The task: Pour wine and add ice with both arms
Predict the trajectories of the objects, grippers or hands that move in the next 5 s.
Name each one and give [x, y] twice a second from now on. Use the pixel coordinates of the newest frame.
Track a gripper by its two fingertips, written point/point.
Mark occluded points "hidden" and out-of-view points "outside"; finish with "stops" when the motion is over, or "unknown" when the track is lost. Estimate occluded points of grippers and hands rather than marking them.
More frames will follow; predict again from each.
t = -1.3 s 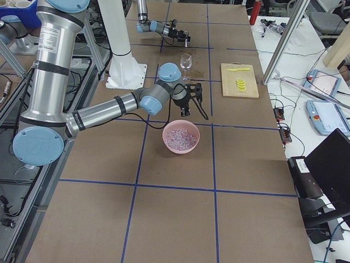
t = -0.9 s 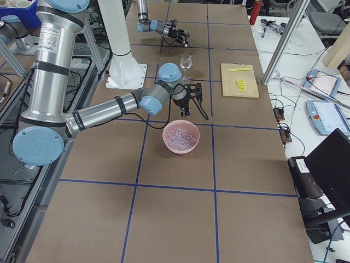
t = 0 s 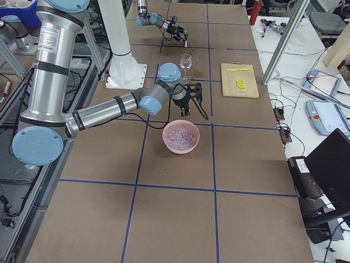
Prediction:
clear ice cube: [185, 116] [184, 109] [184, 102] [183, 96] [186, 90] [188, 82] [190, 73] [188, 71] [187, 68] [186, 59] [187, 55]
robot's left gripper: [187, 35]/[185, 41] [185, 37]/[183, 43] [184, 36]/[181, 42] [182, 34]/[178, 40] [177, 34]/[173, 38] [172, 34]/[168, 38] [168, 34]/[164, 36] [163, 29]/[159, 31] [159, 27]/[156, 30] [158, 24]/[155, 27] [161, 20]/[158, 23]
robot's right gripper: [188, 111]/[188, 114] [188, 110]/[188, 114] [186, 99]/[186, 103] [185, 89]/[186, 92] [187, 83]/[187, 87] [190, 73]/[191, 77] [191, 66]/[191, 70] [190, 65]/[190, 69] [188, 61]/[189, 65] [188, 53]/[188, 57] [189, 48]/[189, 52]

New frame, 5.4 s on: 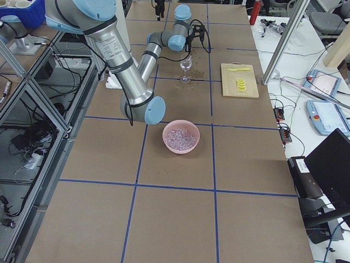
clear ice cube: [188, 53] [187, 53] [186, 54] [186, 55] [186, 60] [186, 65] stops
robot's left gripper: [162, 18]/[158, 21] [166, 13]/[162, 17] [172, 8]/[167, 12] [179, 1]/[174, 6] outside/[180, 1] outside outside outside/[182, 1] outside/[182, 3] [188, 1]/[183, 7] outside/[185, 2]
robot's right gripper: [190, 48]/[189, 51] [189, 50]/[189, 53] [187, 51]/[187, 54] [187, 52]/[187, 55] [187, 48]/[186, 58] [186, 45]/[186, 57] [190, 46]/[188, 58] [194, 55]/[192, 67] [195, 59]/[194, 71] stops

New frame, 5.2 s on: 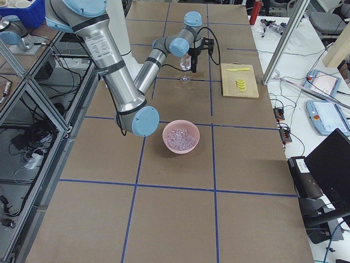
robot's right gripper: [195, 60]/[194, 72] [197, 62]/[196, 74] [200, 69]/[201, 81] [202, 69]/[202, 81] [202, 66]/[202, 79] [202, 64]/[202, 77] [202, 65]/[202, 77] [206, 77]/[208, 90] [209, 109]/[214, 123] [209, 142]/[215, 159] [199, 160]/[204, 179]

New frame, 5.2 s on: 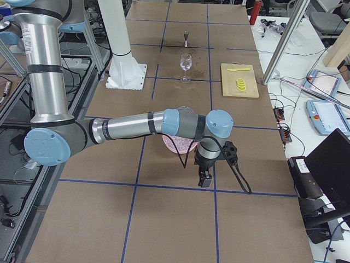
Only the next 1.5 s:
robot's right gripper: [197, 164]/[201, 184] [189, 174]/[192, 195] [186, 181]/[188, 203] [188, 177]/[189, 198]

